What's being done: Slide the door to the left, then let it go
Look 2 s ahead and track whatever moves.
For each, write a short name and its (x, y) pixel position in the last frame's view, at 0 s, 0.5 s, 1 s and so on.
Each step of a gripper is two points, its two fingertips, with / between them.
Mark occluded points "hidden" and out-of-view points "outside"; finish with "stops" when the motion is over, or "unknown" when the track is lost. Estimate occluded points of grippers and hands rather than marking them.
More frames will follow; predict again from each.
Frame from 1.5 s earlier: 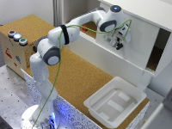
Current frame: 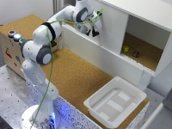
white sliding door with black handle: (100, 23) (92, 20) (87, 17) stops
gripper: (95, 27)/(93, 26) (86, 23)/(84, 22) (81, 20)/(79, 19) (79, 20)/(76, 18) (76, 24)/(71, 21)

